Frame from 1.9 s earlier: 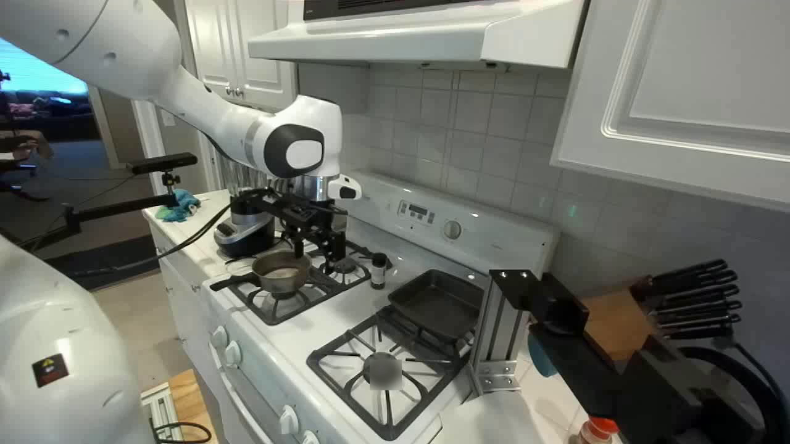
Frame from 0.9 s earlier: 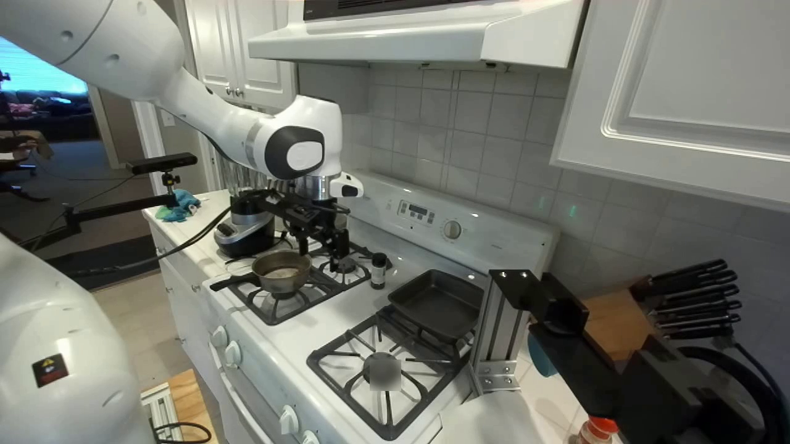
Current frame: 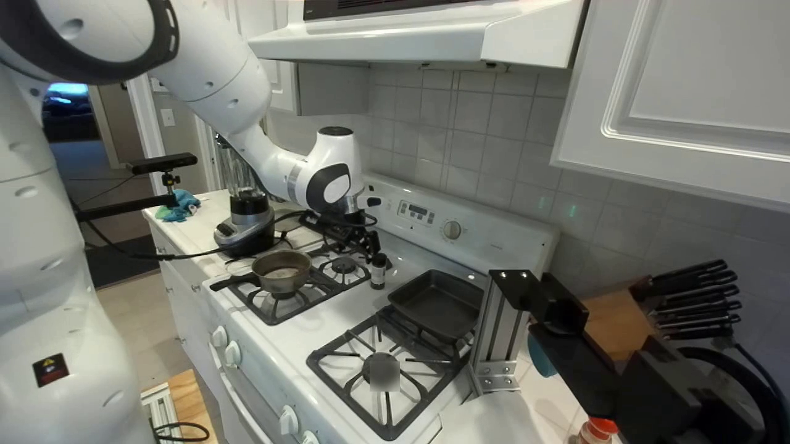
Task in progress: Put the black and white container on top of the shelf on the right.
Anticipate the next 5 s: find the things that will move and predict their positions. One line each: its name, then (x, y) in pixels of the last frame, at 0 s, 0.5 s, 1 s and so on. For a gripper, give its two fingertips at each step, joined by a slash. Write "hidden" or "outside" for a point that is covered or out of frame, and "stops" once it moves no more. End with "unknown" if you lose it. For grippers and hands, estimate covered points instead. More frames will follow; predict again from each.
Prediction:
black and white spice container: (379, 270) (379, 270) (379, 270) (379, 270) (379, 270) (377, 268) (377, 263) (370, 260) (355, 262) (344, 264) (370, 264)
gripper: (369, 261)/(344, 249) (382, 260)/(359, 249) (383, 260)/(361, 248) (386, 263)/(365, 251) (384, 267)/(370, 259) (384, 265)/(373, 259) (380, 257)/(369, 250) (375, 267)/(367, 257) (355, 273)/(351, 261) (340, 260)/(340, 248) (364, 257)/(363, 245)

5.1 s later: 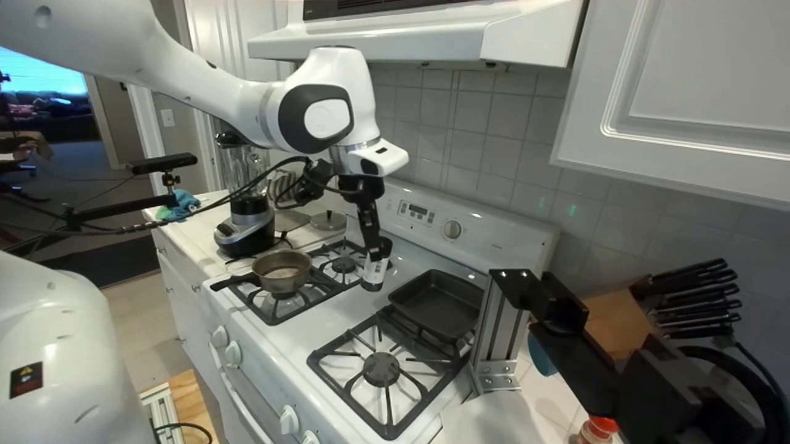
black and white spice container: (377, 264) (410, 280) (433, 292) (447, 294) (460, 295) (496, 296) (546, 317) (580, 319) (584, 323) (585, 324) (583, 317)
gripper: (377, 259)/(376, 247) (411, 277)/(408, 262) (434, 288)/(431, 271) (458, 296)/(453, 276) (458, 296)/(453, 276) (497, 290)/(489, 268) (553, 316)/(540, 291) (593, 314)/(575, 289) (597, 318)/(579, 294) (602, 321)/(577, 290) (611, 321)/(573, 276)

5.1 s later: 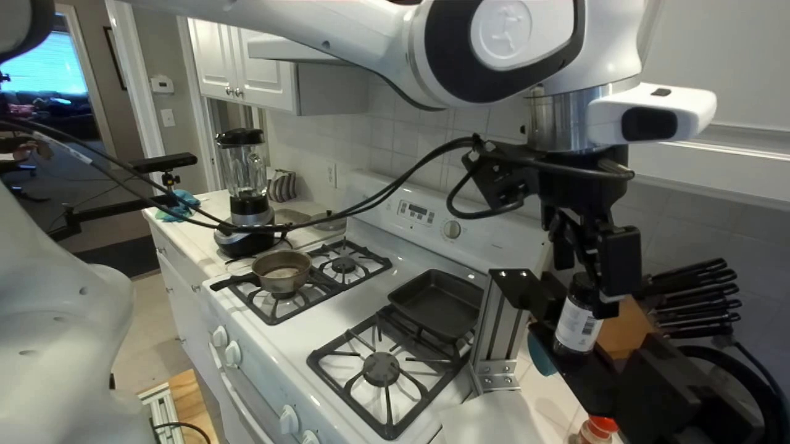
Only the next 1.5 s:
gripper: (605, 317)/(567, 272) (545, 292)/(498, 251) (418, 301)/(385, 267) (370, 310)/(343, 282)

